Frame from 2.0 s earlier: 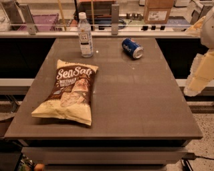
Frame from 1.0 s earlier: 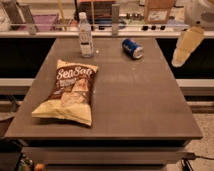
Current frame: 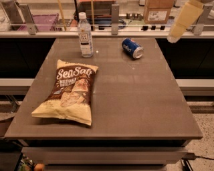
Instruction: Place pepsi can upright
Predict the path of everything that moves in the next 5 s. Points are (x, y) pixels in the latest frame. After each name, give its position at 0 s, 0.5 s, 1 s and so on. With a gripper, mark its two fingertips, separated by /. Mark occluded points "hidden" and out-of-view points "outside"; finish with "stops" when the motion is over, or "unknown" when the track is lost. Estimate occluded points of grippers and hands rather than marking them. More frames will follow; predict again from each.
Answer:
robot gripper: (172, 40)/(175, 5) (166, 47)/(173, 6) (158, 46)/(168, 7) (153, 43)/(165, 7) (152, 40)/(168, 7) (154, 36)/(173, 9) (153, 33)/(175, 10) (150, 33)/(174, 13) (141, 31)/(173, 14) (134, 30)/(171, 16) (129, 32)/(165, 20)

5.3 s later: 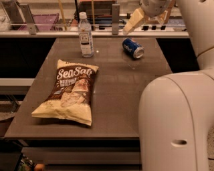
robot gripper: (125, 33)/(162, 23) (123, 36)/(157, 28) (121, 39)/(155, 31) (119, 41)/(153, 35) (118, 44)/(150, 39) (116, 47)/(147, 43) (117, 49)/(147, 45) (117, 50)/(148, 45) (118, 51)/(147, 45) (117, 52)/(145, 46) (116, 53)/(144, 46)

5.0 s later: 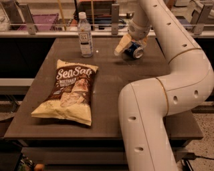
blue Pepsi can: (133, 48) (129, 49) (127, 48) (127, 48) (126, 48) (128, 46) (130, 41) (131, 34) (131, 34) (130, 37) (129, 39)
robot gripper: (116, 53)/(144, 46) (120, 54)/(139, 46) (121, 53)/(136, 46) (121, 53)/(135, 45) (120, 53)/(135, 45) (122, 51)/(137, 43) (124, 46)/(139, 39) (124, 40)/(139, 33) (123, 40)/(138, 33) (122, 43)/(137, 36) (121, 45)/(136, 38)

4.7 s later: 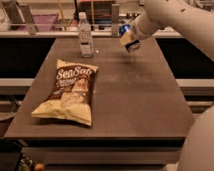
blue Pepsi can: (130, 38) (128, 40) (127, 42) (125, 45) (124, 49) (123, 52) (123, 52) (123, 53) (123, 53) (133, 50) (136, 48)
robot gripper: (122, 44)/(137, 36) (120, 46)/(136, 38) (119, 48)/(134, 40) (118, 51)/(133, 43) (117, 55)/(132, 47) (116, 58)/(131, 49) (116, 58)/(131, 50) (116, 58)/(131, 50) (116, 59)/(131, 50) (113, 56)/(140, 45) (113, 54)/(143, 42)

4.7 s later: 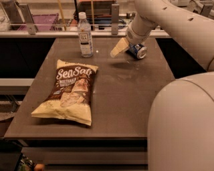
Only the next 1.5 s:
robot gripper: (112, 55)/(143, 43) (113, 54)/(144, 42) (114, 52)/(145, 40) (114, 51)/(145, 39)

